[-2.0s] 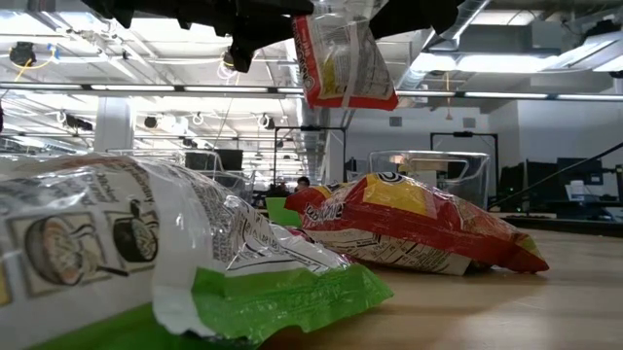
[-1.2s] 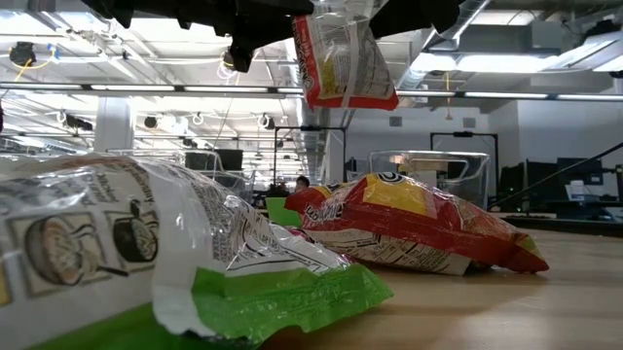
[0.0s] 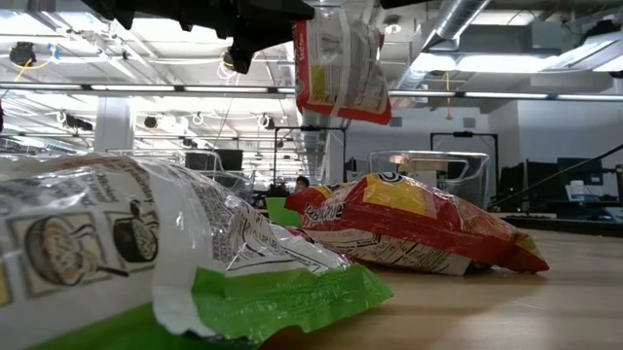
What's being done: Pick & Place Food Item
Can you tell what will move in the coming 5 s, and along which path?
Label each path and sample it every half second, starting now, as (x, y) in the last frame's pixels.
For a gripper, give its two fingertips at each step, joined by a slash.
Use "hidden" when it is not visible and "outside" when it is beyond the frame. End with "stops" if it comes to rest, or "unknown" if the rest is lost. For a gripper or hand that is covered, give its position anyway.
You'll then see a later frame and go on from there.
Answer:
red ramen packet: (342, 64) (334, 77) (281, 88) (229, 100) (215, 124) (216, 150) (216, 156) (218, 151) (213, 158) (207, 168) (203, 176)
robot's left gripper: (310, 27)/(311, 13) (306, 37)/(309, 27) (260, 25)/(266, 23) (222, 68)/(228, 72) (216, 98)/(221, 102) (219, 129)/(224, 135) (219, 137)/(223, 143) (219, 120)/(222, 124) (204, 122)/(208, 127) (199, 137)/(202, 142) (204, 149)/(207, 155)
robot's right gripper: (383, 4)/(384, 0) outside outside (394, 9)/(398, 3) (395, 11)/(399, 5) stops

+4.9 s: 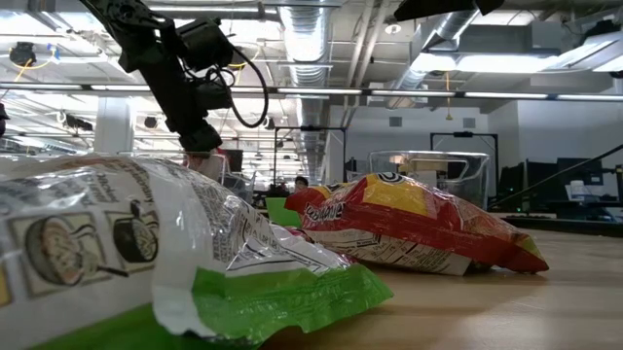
red ramen packet: (202, 176) (205, 177) (208, 177) (210, 179) (209, 183) stops
robot's left gripper: (204, 149)/(207, 155) (211, 154)/(214, 159) (213, 153)/(218, 160) (215, 146)/(223, 156) (224, 120)/(235, 122) (251, 115)/(253, 114) (255, 82)/(255, 82) (183, 4)/(183, 3) outside outside (4, 87)/(2, 86)
robot's right gripper: (397, 16)/(401, 10) (397, 16)/(401, 10) (397, 16)/(401, 10) (397, 16)/(401, 10) (397, 16)/(401, 10) (395, 20)/(399, 14) (389, 32)/(393, 25) stops

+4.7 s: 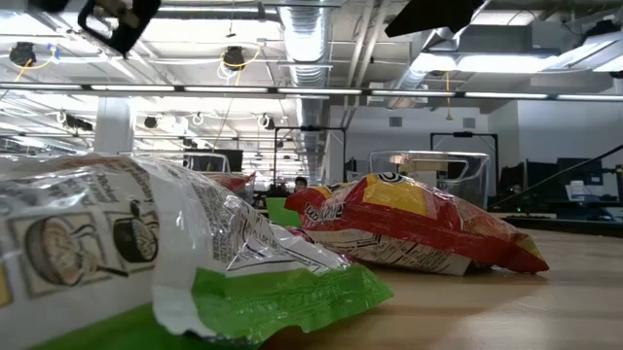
pink and green ramen packet: (146, 251) (146, 251) (146, 251) (145, 250) (142, 247) (139, 245) (137, 245) (134, 247) (132, 249) (138, 217) (147, 176)
robot's left gripper: outside (3, 95)/(1, 94) (36, 108)/outside (66, 123)/outside (30, 188)/outside (16, 213)/outside (43, 213)/outside (81, 208)/(80, 208) (142, 210)/(142, 210) (152, 145)/(152, 145) outside

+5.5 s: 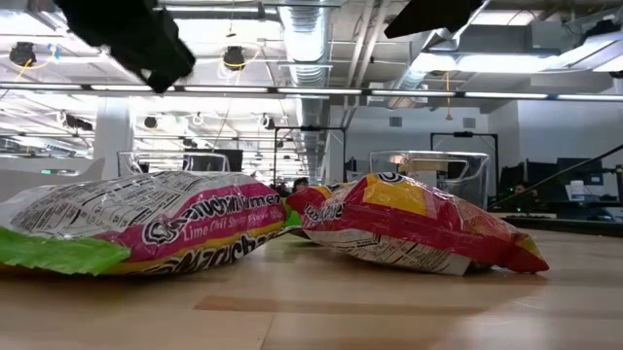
pink and green ramen packet: (136, 224) (136, 224) (136, 224) (136, 219) (136, 215) (144, 208) (198, 184) (236, 159) (258, 133) (267, 105) (254, 70)
robot's left gripper: (187, 74)/(187, 74) (182, 165)/(173, 162) (193, 188)/(169, 180) (188, 214)/(160, 211) (185, 231)/(163, 232) (177, 231)/(176, 231) (206, 143)/(206, 143) (233, 75)/(233, 75) (251, 70)/(251, 70) (262, 49)/(262, 49) (248, 15)/(248, 15)
robot's right gripper: (388, 34)/(393, 28) (388, 34)/(393, 28) (388, 34)/(393, 28) (388, 34)/(393, 28) (388, 34)/(393, 28) (388, 34)/(393, 28) (388, 34)/(393, 28) (388, 34)/(393, 28) (383, 40)/(387, 36) (377, 50)/(381, 47) (377, 50)/(381, 47)

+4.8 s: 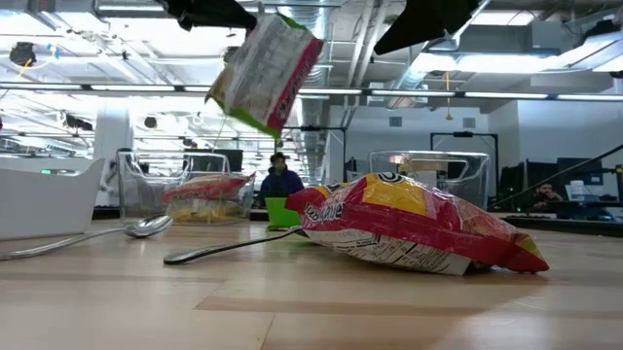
pink and green ramen packet: (265, 73) (234, 63) (214, 88) (200, 115) (200, 137) (209, 142) (199, 161) (198, 175) (195, 183) (190, 190) (191, 190)
robot's left gripper: (255, 23)/(255, 23) (228, 22)/(228, 22) (211, 45)/(211, 45) (197, 86)/(197, 86) (199, 102)/(199, 102) (206, 106)/(206, 106) (196, 123)/(196, 122) (205, 138)/(205, 138) (197, 142)/(197, 142) (188, 152)/(188, 152) (185, 151)/(189, 153)

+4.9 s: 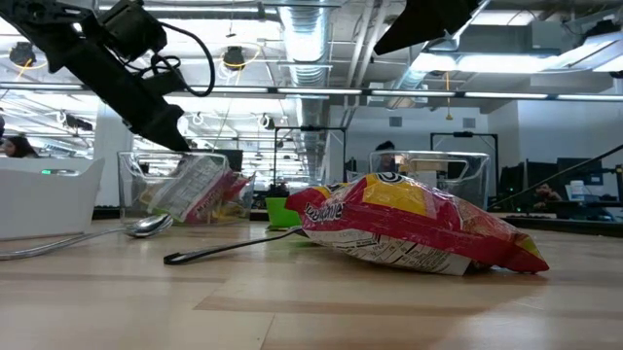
robot's left gripper: (187, 152)/(189, 153) (199, 135)/(205, 134) (210, 136)/(210, 136) (207, 169)/(207, 169) (192, 169)/(192, 169) (204, 138)/(204, 138) (229, 37)/(229, 37) (228, 13)/(228, 12) outside outside outside

